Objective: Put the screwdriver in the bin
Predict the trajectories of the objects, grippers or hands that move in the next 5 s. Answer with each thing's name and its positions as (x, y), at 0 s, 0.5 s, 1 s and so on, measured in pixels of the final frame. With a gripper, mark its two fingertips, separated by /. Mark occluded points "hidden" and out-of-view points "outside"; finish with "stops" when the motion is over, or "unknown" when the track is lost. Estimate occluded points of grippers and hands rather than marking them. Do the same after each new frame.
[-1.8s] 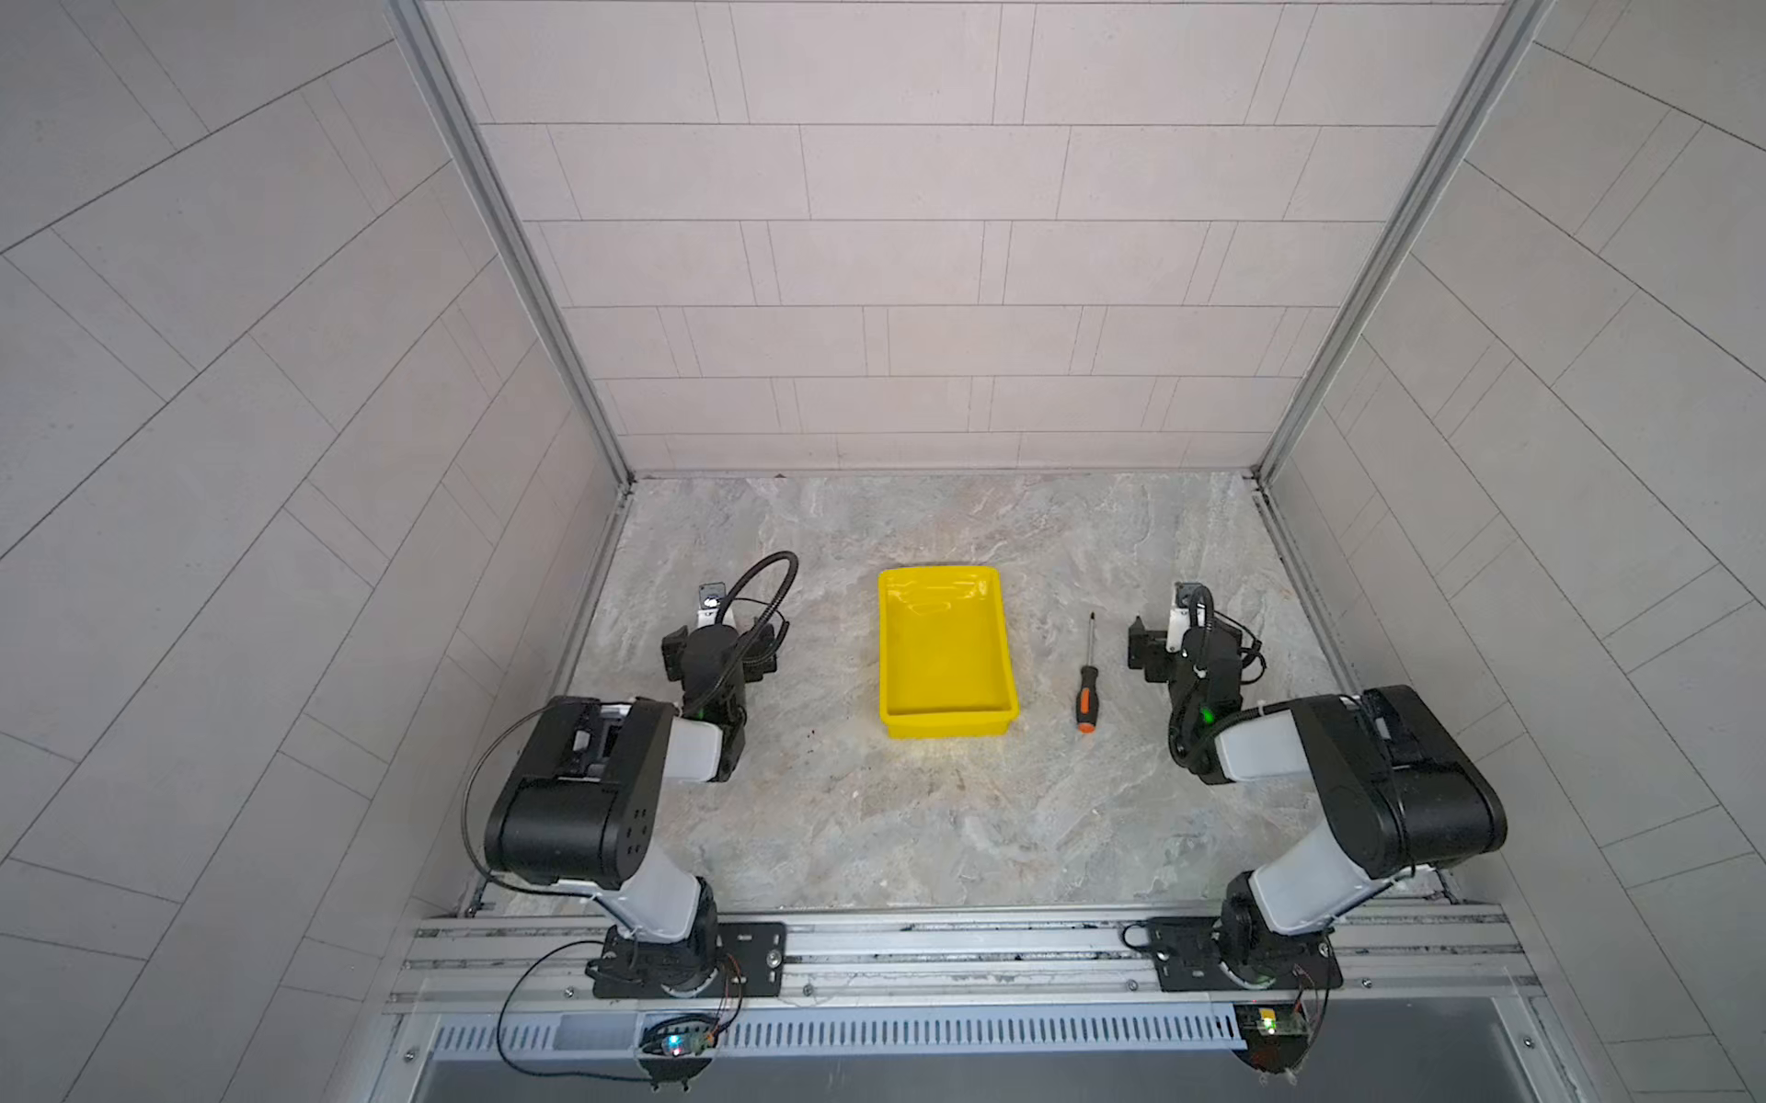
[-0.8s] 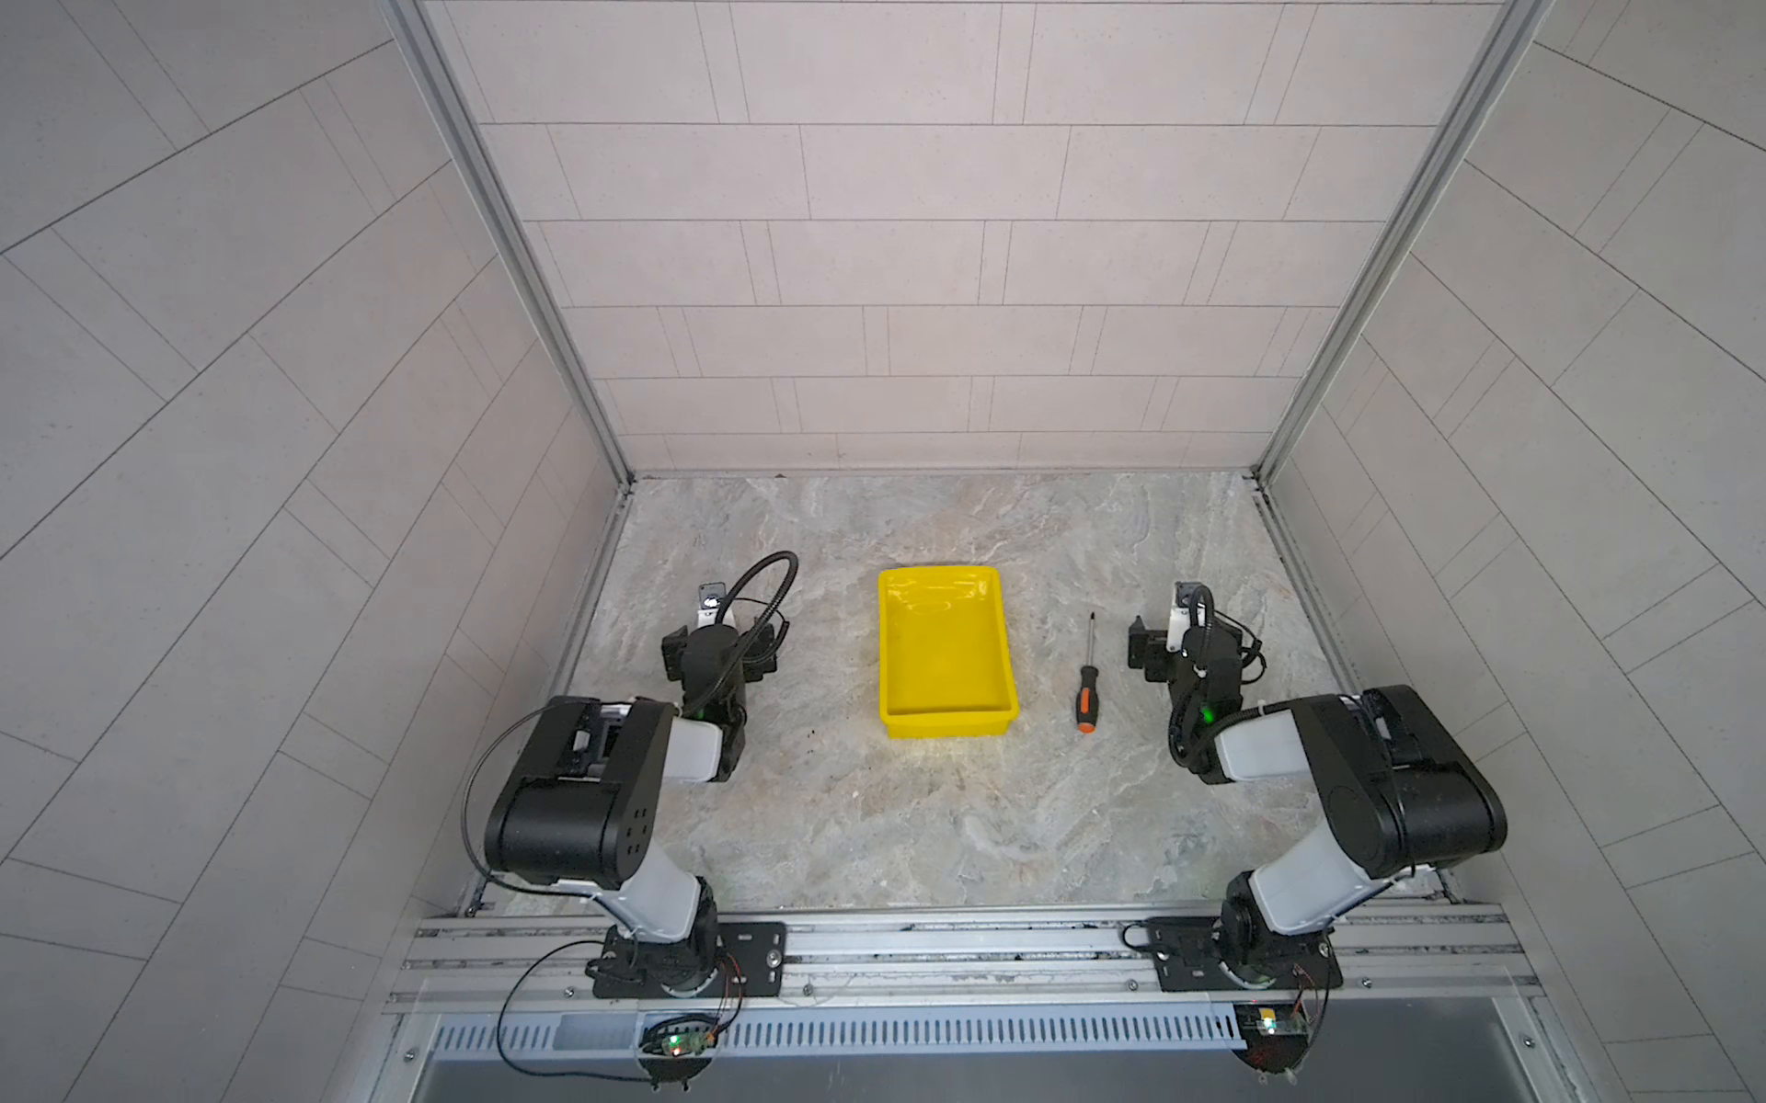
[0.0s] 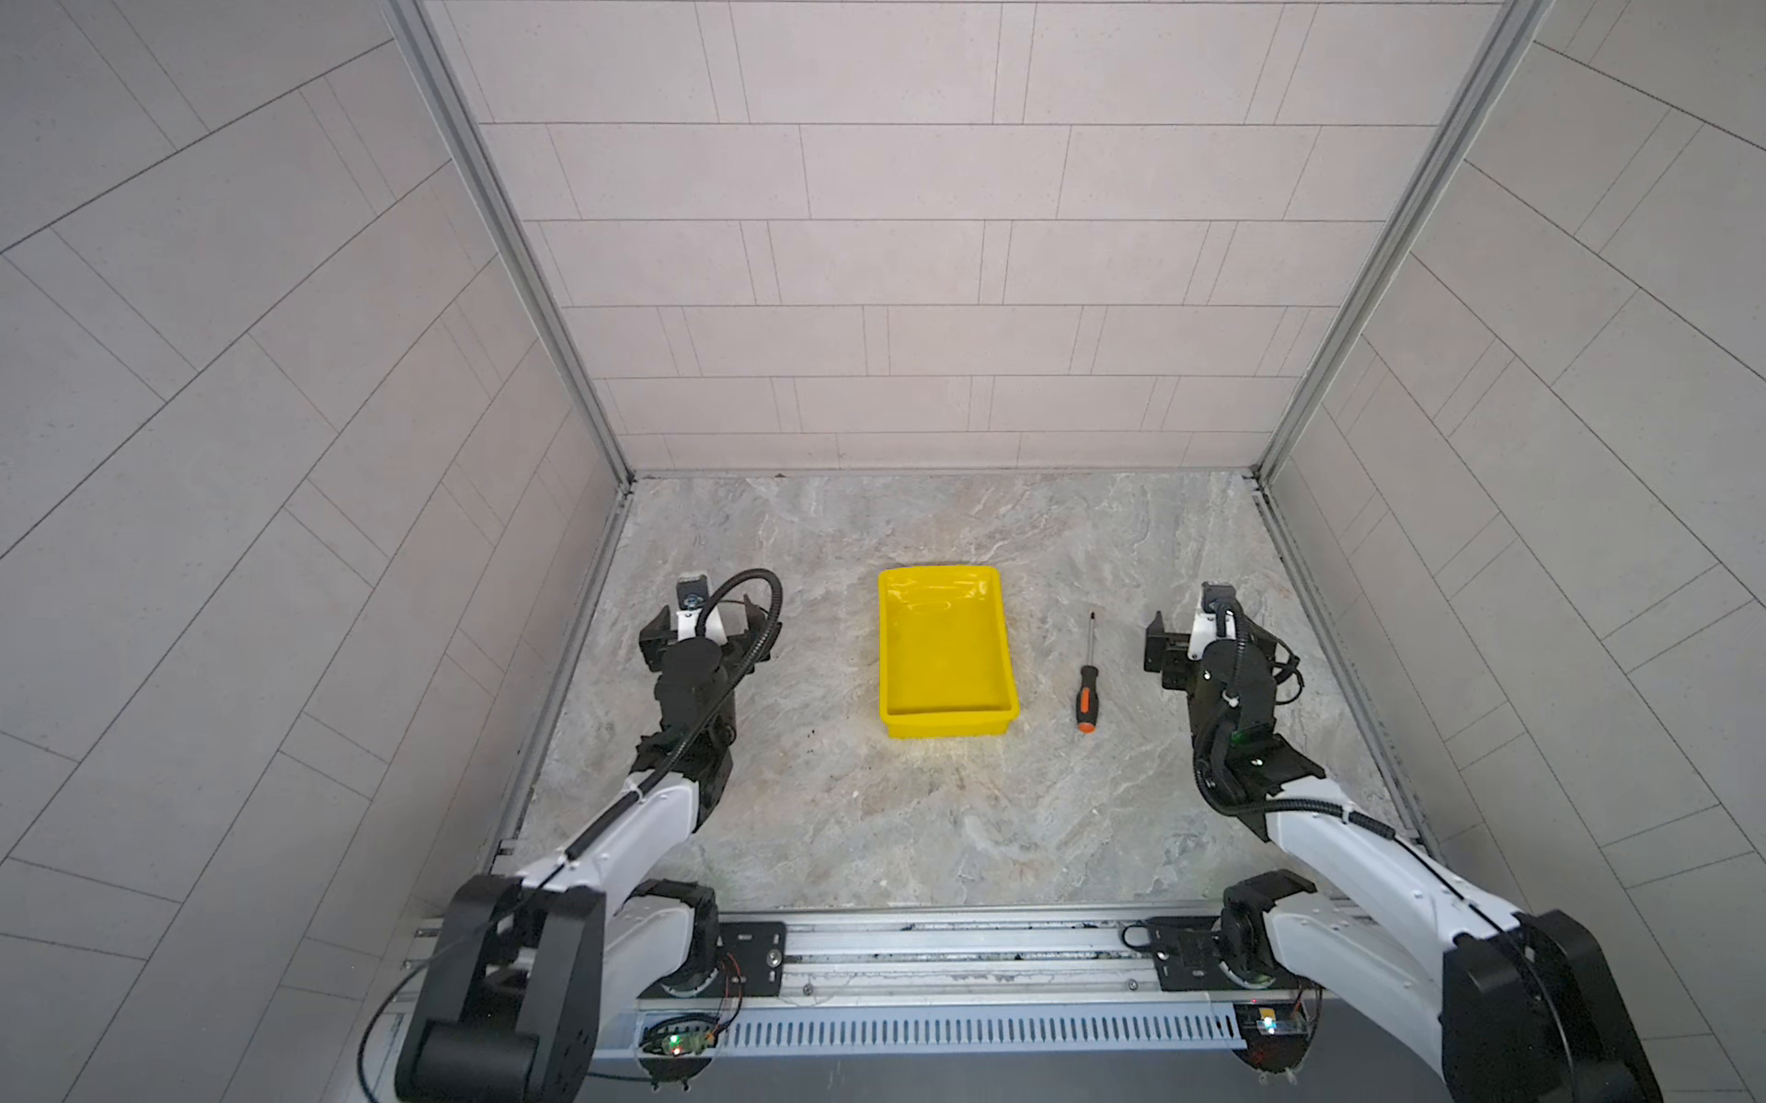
left gripper: (665, 609)/(756, 601) (657, 641)/(748, 631) (650, 651)/(739, 634) (657, 655)/(743, 631) (673, 663)/(734, 631) (668, 689)/(721, 654) (665, 698)/(717, 660) (665, 698)/(717, 659) (662, 696)/(720, 658) (661, 693)/(729, 658) (669, 690)/(738, 660)
right gripper: (1156, 612)/(1250, 620) (1154, 634)/(1250, 644) (1157, 642)/(1250, 658) (1154, 658)/(1243, 677) (1120, 677)/(1211, 690) (1085, 685)/(1164, 692) (1076, 687)/(1136, 688) (1076, 689)/(1121, 689) stops

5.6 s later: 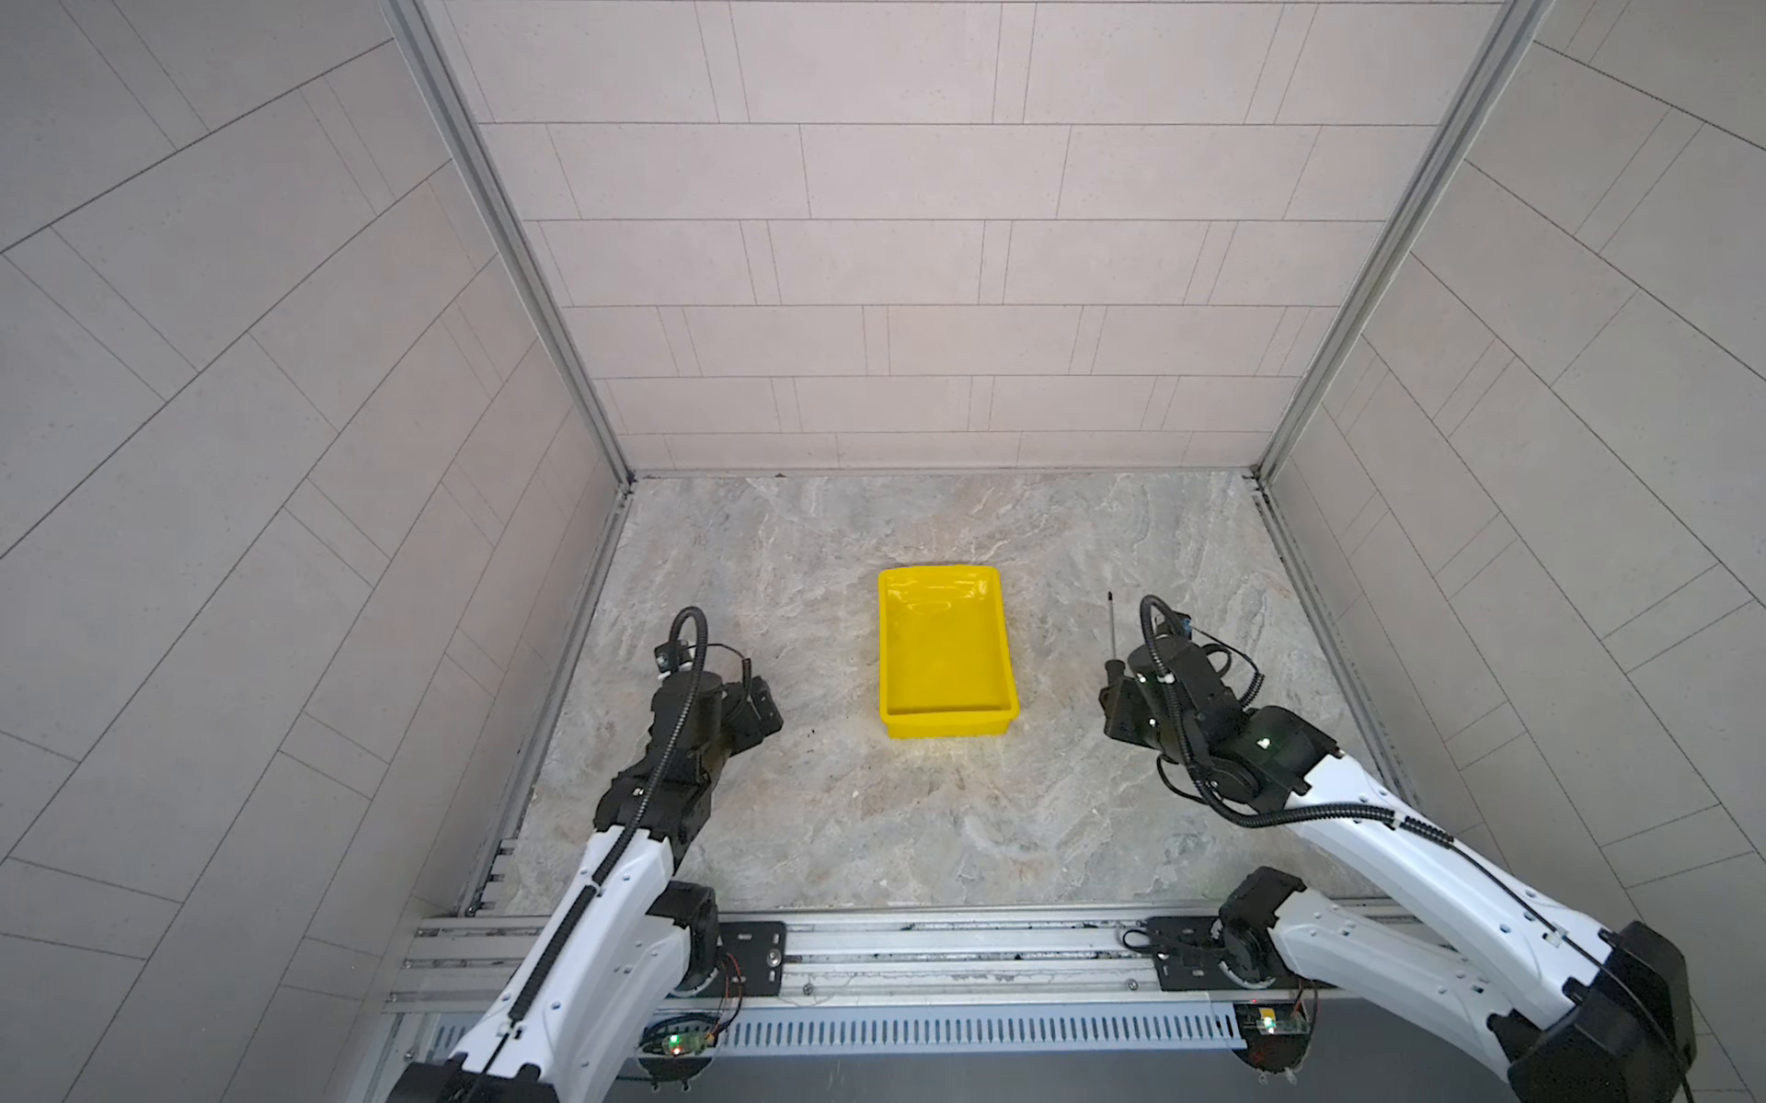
black and orange screwdriver: (1115, 665) (1003, 656) (924, 654) (912, 660) (902, 666) stops
right gripper: (1104, 684)/(1126, 684) (993, 679)/(1015, 679) (916, 678)/(938, 678) (906, 682)/(926, 682) (897, 682)/(923, 684) (897, 670)/(950, 676) (1065, 638)/(1159, 648) (1150, 629)/(1258, 640) (1150, 655)/(1254, 657) (1149, 631)/(1245, 635) (1146, 611)/(1239, 618)

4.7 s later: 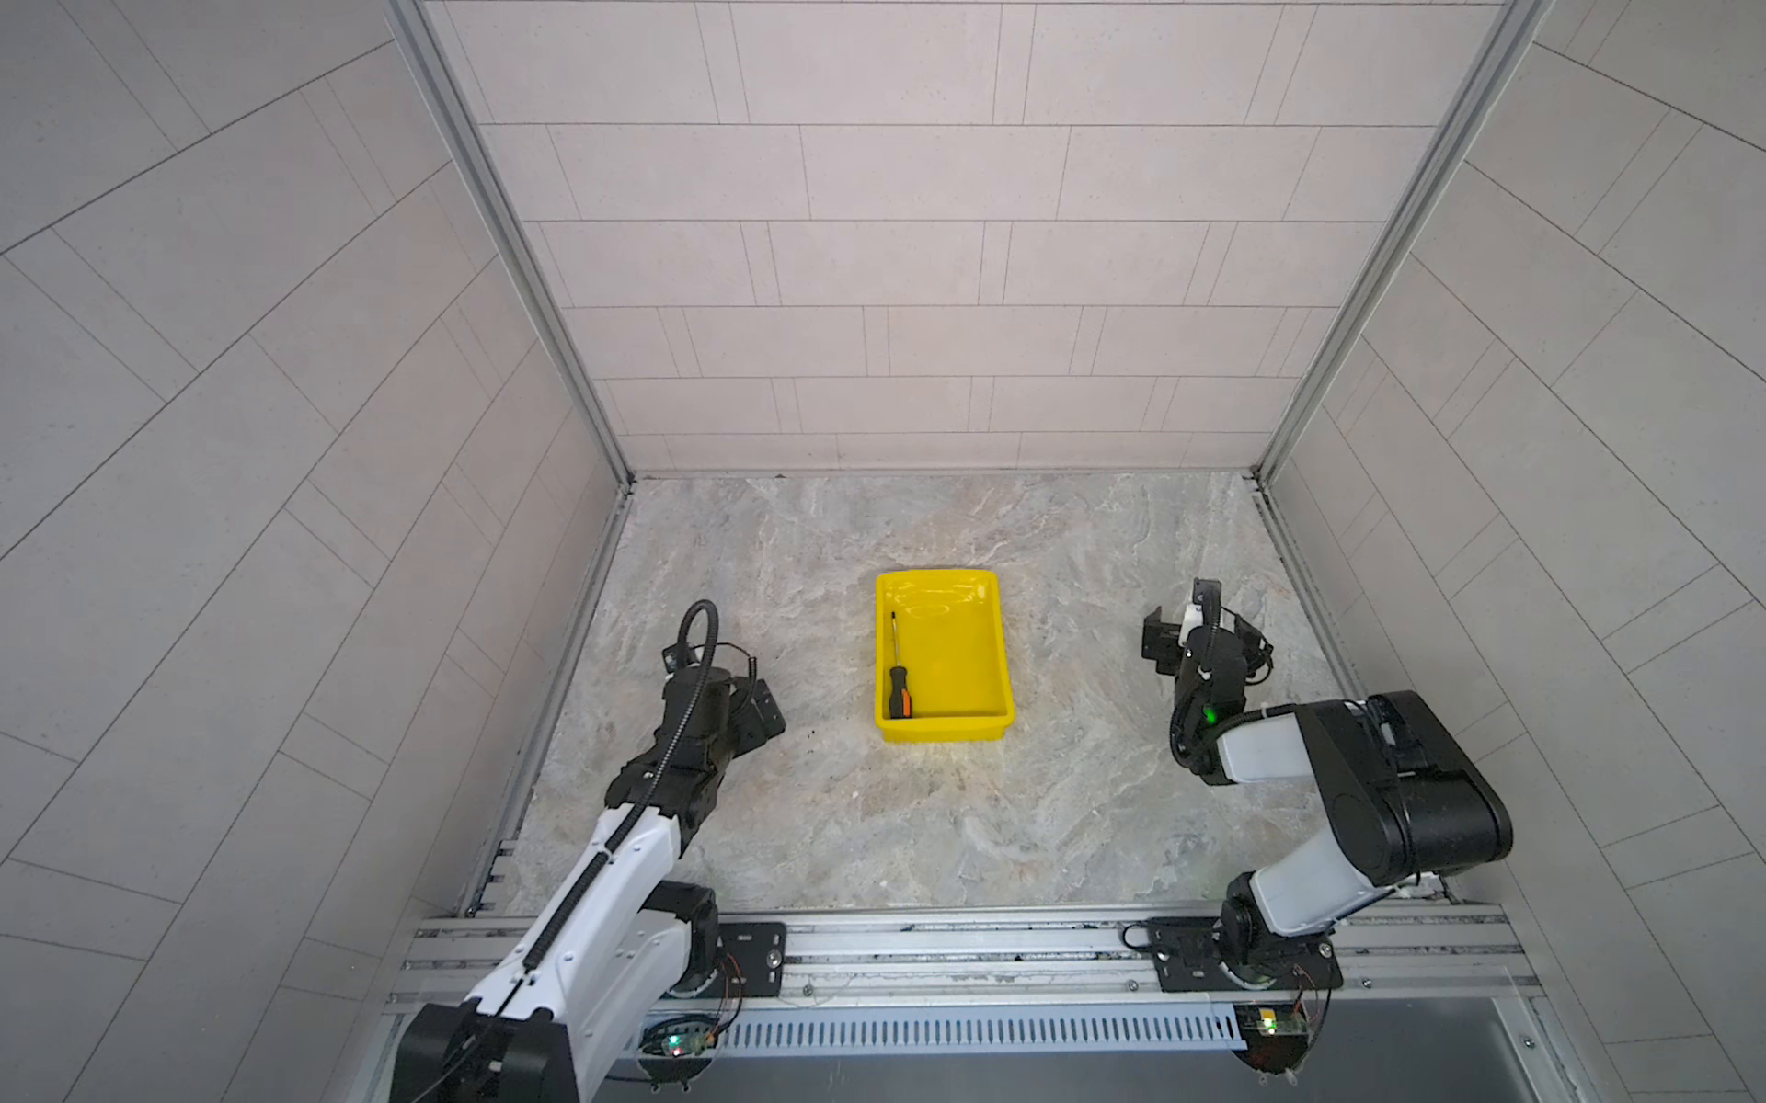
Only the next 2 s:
left gripper: (681, 684)/(753, 659) (675, 662)/(745, 634) (658, 626)/(740, 587) (678, 627)/(778, 615) (676, 631)/(775, 616)

